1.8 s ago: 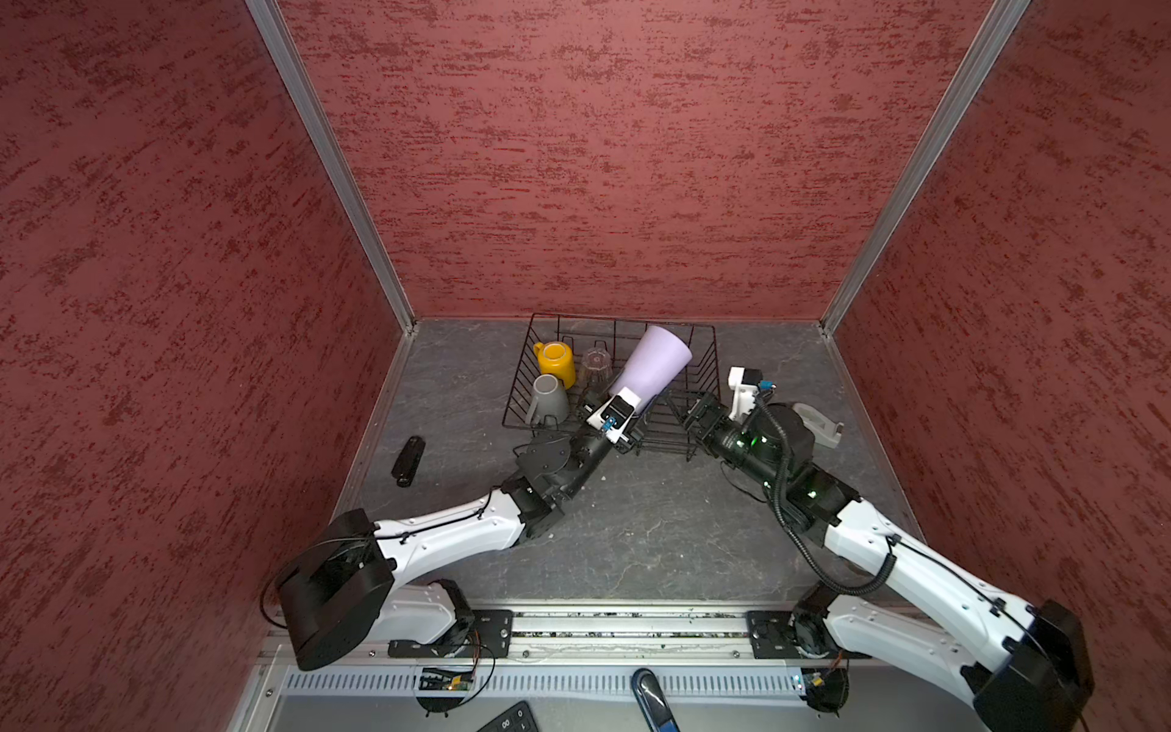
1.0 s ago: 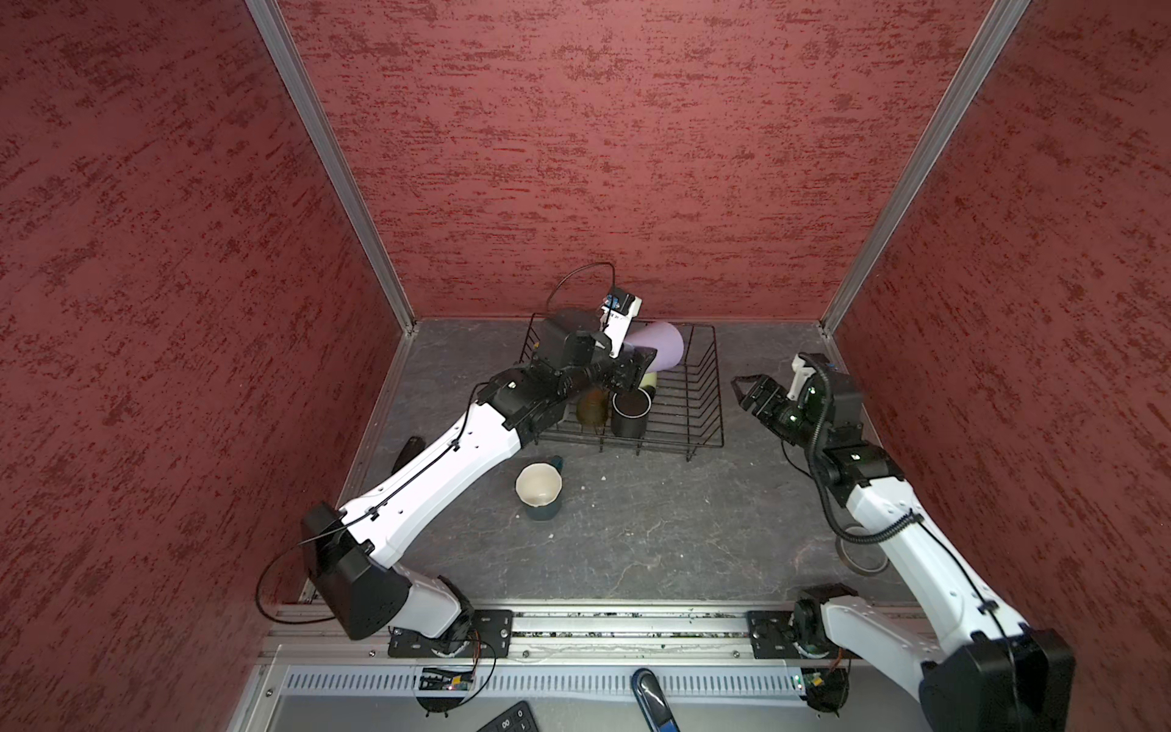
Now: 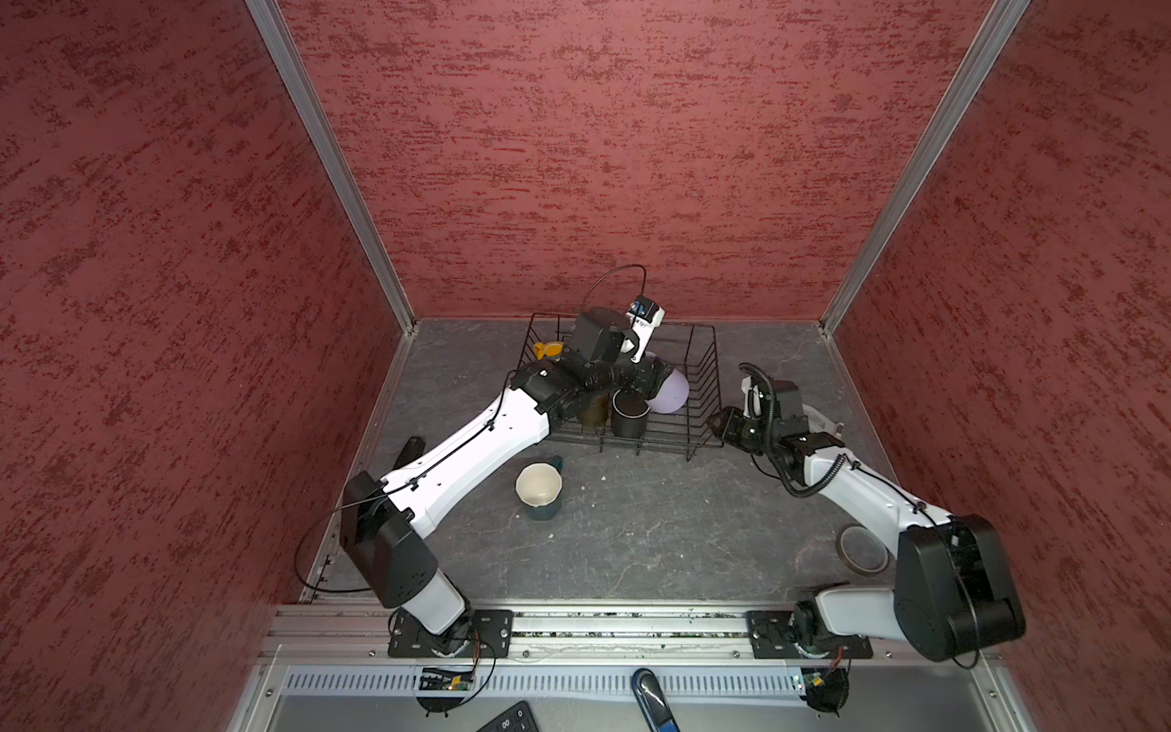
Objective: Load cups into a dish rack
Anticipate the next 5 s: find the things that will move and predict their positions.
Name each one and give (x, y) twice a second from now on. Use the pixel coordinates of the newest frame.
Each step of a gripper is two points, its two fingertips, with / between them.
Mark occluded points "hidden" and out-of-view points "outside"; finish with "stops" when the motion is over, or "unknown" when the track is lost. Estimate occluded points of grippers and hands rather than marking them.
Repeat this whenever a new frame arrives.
robot's left gripper: (644, 352)/(672, 368) (652, 347)/(679, 362) (658, 345)/(686, 359) (662, 348)/(689, 362) (669, 348)/(695, 362) (676, 355)/(700, 370) (673, 359)/(697, 374) (666, 360)/(699, 383) (659, 337)/(699, 361) (538, 307)/(590, 315) (412, 377)/(467, 364)
robot's right gripper: (708, 420)/(720, 426) (703, 432)/(712, 436) (697, 438)/(704, 441) (690, 446)/(698, 449) (683, 453)/(700, 460) (686, 450)/(713, 462) (695, 449)/(724, 463) (698, 442)/(729, 457) (709, 424)/(741, 435) (660, 437)/(691, 438) (580, 481)/(610, 471)

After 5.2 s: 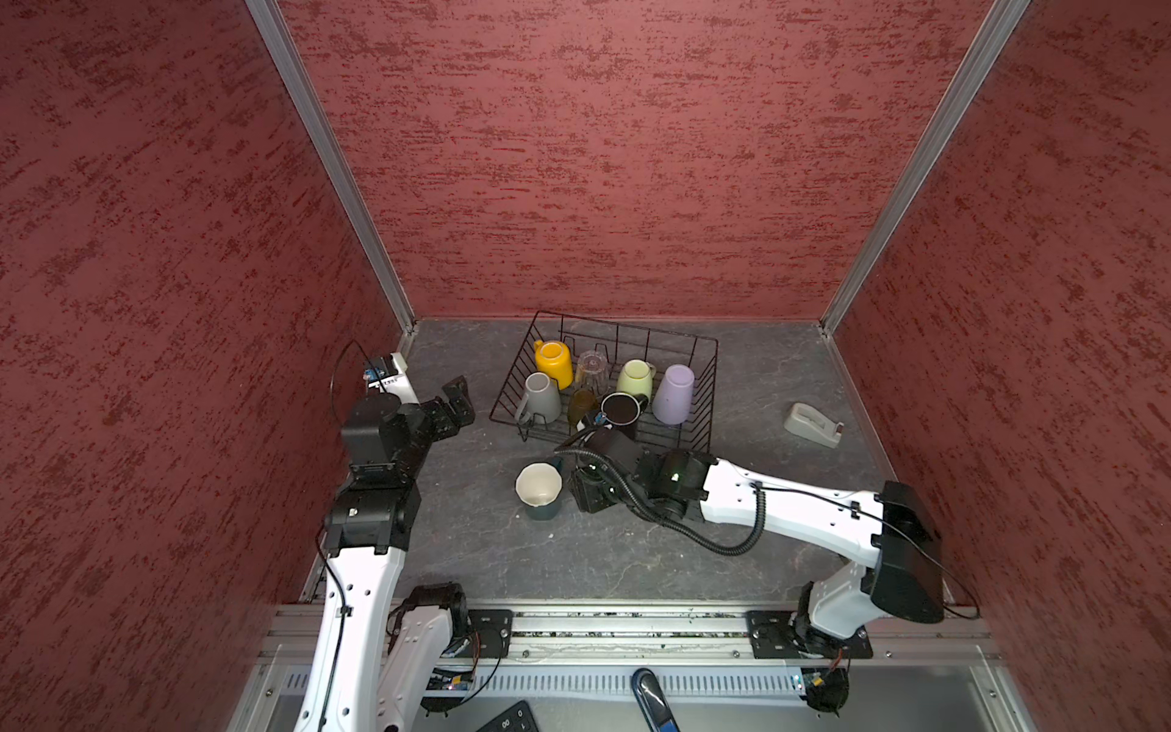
teal mug with white interior: (540, 490) (540, 490) (543, 495) (547, 500) (578, 476) (636, 419) (632, 415) (628, 418) stops
robot's left gripper: (412, 397)/(463, 380) (413, 404)/(460, 385) (416, 404)/(462, 386) (417, 404)/(464, 387) (430, 395)/(474, 385) (520, 382)/(541, 387) (591, 404)/(599, 415) (616, 416)/(619, 434) (624, 417)/(625, 433) stops
robot's right gripper: (570, 484)/(598, 474) (545, 484)/(568, 476) (543, 488)/(559, 482) (552, 490)/(555, 489) (580, 486)/(583, 485) (658, 420)/(660, 420) (646, 411)/(647, 410) (641, 409)/(642, 408) (635, 411)/(635, 410) stops

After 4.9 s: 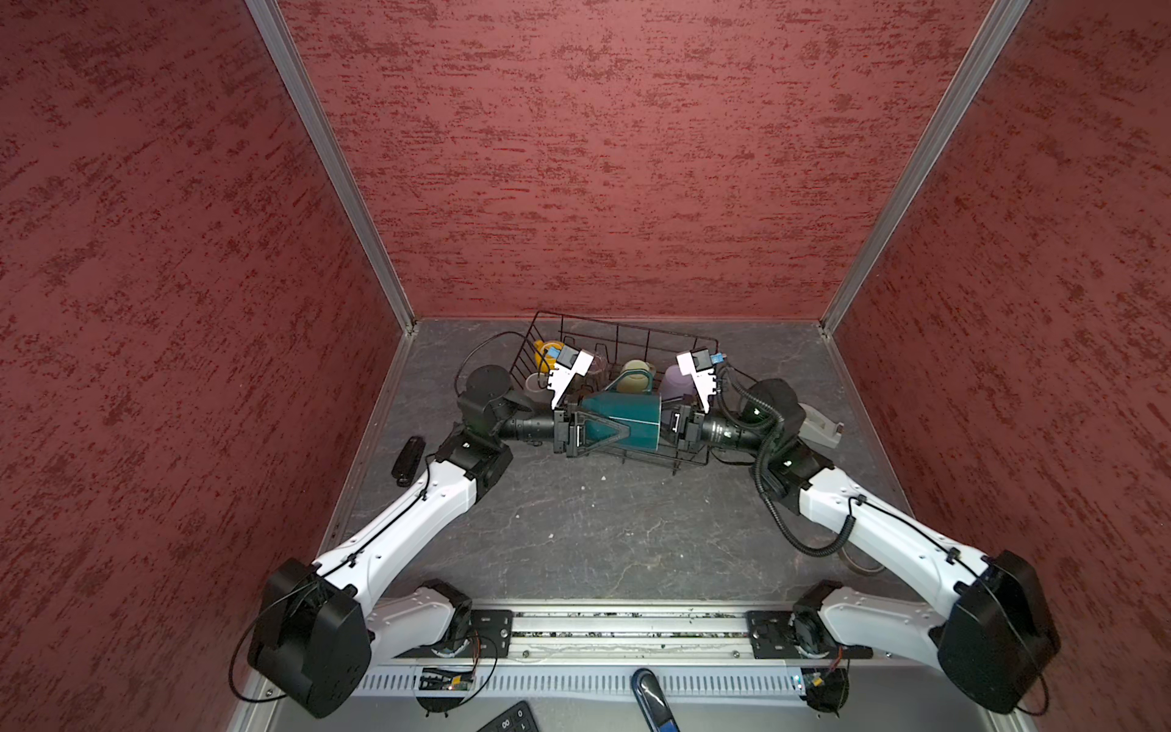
teal mug with white interior: (622, 419) (622, 414) (629, 388) (657, 414) (667, 419) (667, 423) stops
robot's left gripper: (628, 418)/(629, 432) (622, 415)/(628, 424) (615, 391)/(637, 396) (635, 410)/(670, 424) (642, 410)/(678, 426) (645, 416)/(680, 431) (646, 422)/(682, 435) (646, 430)/(681, 443) (645, 428)/(687, 442) (644, 424)/(688, 438) (562, 384)/(611, 399)
robot's right gripper: (631, 412)/(632, 411) (634, 409)/(638, 404) (695, 383)/(724, 386) (725, 388)/(761, 401) (732, 388)/(767, 402) (731, 396)/(766, 410) (730, 397)/(764, 411) (729, 400)/(763, 414) (730, 399)/(763, 414) (730, 400)/(764, 413) (749, 394)/(790, 406)

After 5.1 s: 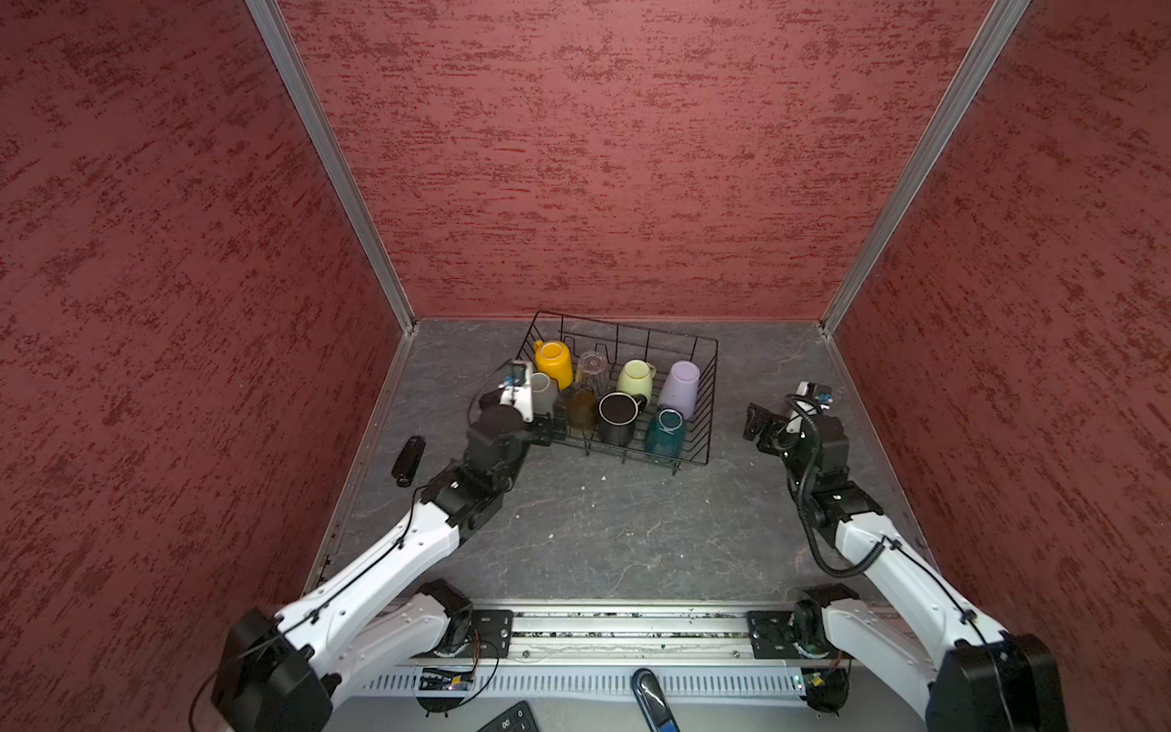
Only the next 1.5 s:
robot's left gripper: (514, 387)/(565, 394) (437, 449)/(484, 439) (453, 425)/(497, 420) unknown

